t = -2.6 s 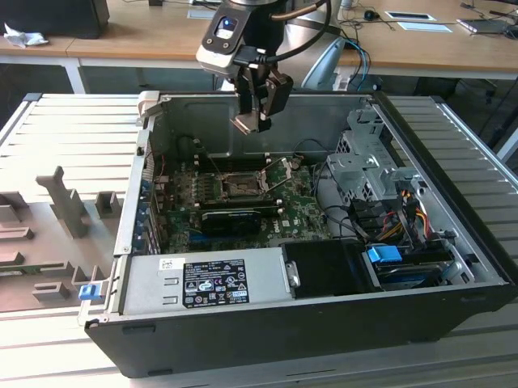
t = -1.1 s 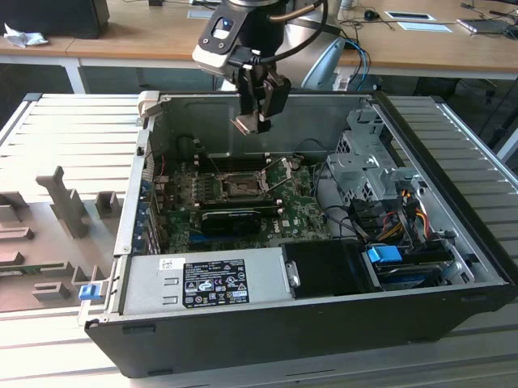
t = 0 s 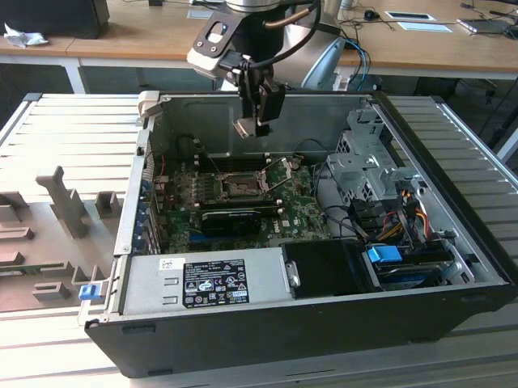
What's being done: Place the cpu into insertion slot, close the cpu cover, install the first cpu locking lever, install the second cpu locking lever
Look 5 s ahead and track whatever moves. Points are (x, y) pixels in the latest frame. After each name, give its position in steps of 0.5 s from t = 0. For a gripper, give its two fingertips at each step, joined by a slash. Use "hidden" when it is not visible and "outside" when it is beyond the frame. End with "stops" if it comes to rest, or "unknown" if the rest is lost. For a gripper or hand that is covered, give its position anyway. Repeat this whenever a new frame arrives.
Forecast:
silver square CPU chip: (248, 127) (248, 129) (248, 130) (248, 132) (248, 133) (248, 134) (248, 135) stops
gripper: (262, 141)/(250, 125) (262, 143)/(250, 127) (261, 145)/(251, 128) (261, 146)/(251, 129) (261, 147)/(251, 131) (261, 148)/(251, 132) (261, 149)/(252, 133) (260, 151)/(252, 134) stops

